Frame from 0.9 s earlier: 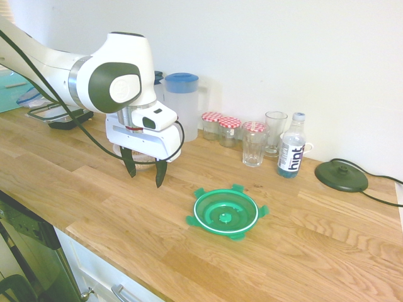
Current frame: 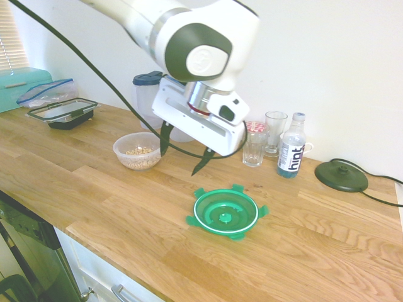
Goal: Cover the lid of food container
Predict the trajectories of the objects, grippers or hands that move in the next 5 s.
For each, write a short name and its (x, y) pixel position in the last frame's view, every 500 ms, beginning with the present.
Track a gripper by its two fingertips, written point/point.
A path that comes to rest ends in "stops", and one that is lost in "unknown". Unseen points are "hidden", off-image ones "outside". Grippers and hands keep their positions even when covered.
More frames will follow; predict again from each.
green round lid: (226, 212) (226, 212) (226, 212) (226, 212) (224, 211) (223, 210) (218, 207) (213, 204) (212, 178) (229, 144) (219, 138)
gripper: (193, 173)/(166, 155) (237, 195)/(212, 171) (269, 221)/(244, 191) (257, 229)/(238, 199) (246, 227)/(228, 198) (240, 225)/(224, 197) (233, 221)/(224, 204) (230, 218)/(226, 212) (230, 186)/(229, 185) (251, 137)/(250, 136) (250, 121)/(249, 122)

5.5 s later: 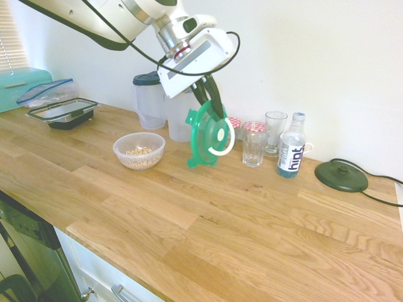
green round lid: (208, 133) (186, 123) (156, 120) (144, 120) (141, 122) (141, 126) (139, 130) (135, 134) (129, 137) (125, 141) (125, 142)
clear plastic bowl of cereal: (139, 151) (139, 151) (139, 151) (139, 151) (139, 151) (139, 151) (137, 150) (134, 150) (130, 150) stops
gripper: (215, 116)/(214, 116) (192, 102)/(192, 103) (155, 100)/(154, 100) (140, 101)/(140, 102) (138, 105)/(138, 106) (138, 107)/(138, 108) (135, 112)/(135, 113) (131, 115)/(131, 116) (117, 114)/(115, 123) (96, 108)/(89, 124) (79, 93)/(62, 103)

